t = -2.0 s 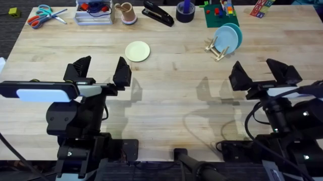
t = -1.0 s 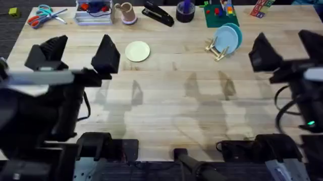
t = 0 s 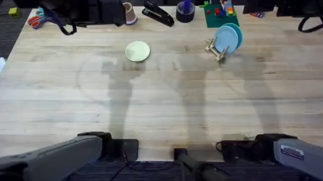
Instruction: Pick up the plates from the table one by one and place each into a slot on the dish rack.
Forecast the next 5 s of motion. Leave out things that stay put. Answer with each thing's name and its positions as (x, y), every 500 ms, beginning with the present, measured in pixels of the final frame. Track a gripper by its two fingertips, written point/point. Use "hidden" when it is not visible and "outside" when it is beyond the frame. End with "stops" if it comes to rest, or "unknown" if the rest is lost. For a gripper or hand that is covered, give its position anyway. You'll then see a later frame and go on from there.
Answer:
robot's left gripper: (86, 23)/(116, 21) (100, 22)/(104, 22) (103, 16)/(103, 16) (122, 29)/(122, 29) (124, 39)/(124, 39) (127, 46)/(127, 46) (128, 48)/(128, 48) (132, 48)/(132, 48) stops
robot's right gripper: (249, 10)/(281, 10) (249, 10)/(281, 10) (249, 10)/(281, 10) (249, 10)/(281, 10) (249, 11)/(281, 10) (249, 11)/(281, 11) (249, 10)/(281, 10) (249, 11)/(281, 11) (241, 11)/(271, 11) (198, 11)/(224, 17) (167, 19)/(188, 26)

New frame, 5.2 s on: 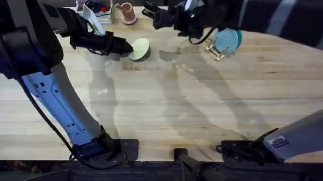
pale green plate: (139, 49) (139, 49) (139, 49) (139, 49) (138, 48) (146, 39) (159, 27) (191, 22) (220, 13) (235, 10) (241, 9)
robot's left gripper: (132, 48)/(132, 48) (132, 48)/(132, 48) (132, 49)/(132, 49) (132, 49)/(132, 49) (131, 48)/(131, 48) (131, 49)/(131, 49) (123, 40)/(123, 40) (124, 31)/(124, 31) (141, 35)/(141, 35) (133, 34)/(160, 40) (132, 34)/(160, 41)
robot's right gripper: (159, 27)/(179, 33) (149, 35)/(167, 42) (139, 40)/(157, 49) (134, 43)/(149, 51) (141, 48)/(141, 48) (142, 48)/(142, 48) (163, 29)/(164, 29) (194, 24)/(194, 24) (226, 11)/(226, 11) (240, 7)/(240, 7) (244, 7)/(244, 7)

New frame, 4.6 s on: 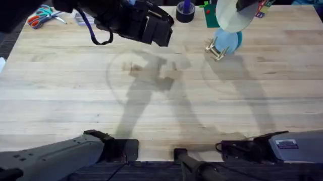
pale green plate: (237, 11) (242, 9) (247, 7) (255, 4) (263, 2) (251, 11) (238, 22) (231, 29) (228, 31) (225, 34) (224, 36)
robot's right gripper: (241, 7)/(241, 7) (246, 6)/(246, 6) (251, 5)/(252, 5) (259, 4)/(259, 4) outside (254, 9)/(254, 9) (241, 20)/(241, 20) (234, 28)/(234, 27) (234, 27)/(234, 27) (226, 33)/(226, 33) (226, 33)/(226, 33)

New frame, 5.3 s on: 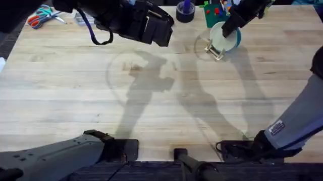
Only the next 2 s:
pale green plate: (224, 37) (224, 37) (221, 43) (223, 41) (228, 38)
wooden dish rack: (222, 45) (222, 45) (222, 45) (225, 42) (228, 40)
light blue plate: (225, 39) (225, 39) (225, 39) (229, 35) (233, 33)
teal plate: (229, 36) (229, 36) (229, 36) (232, 33) (237, 31)
robot's right gripper: (226, 35)/(226, 35) (226, 35)/(226, 35) (224, 37)/(228, 35) (219, 40)/(232, 31) (222, 30)/(243, 18)

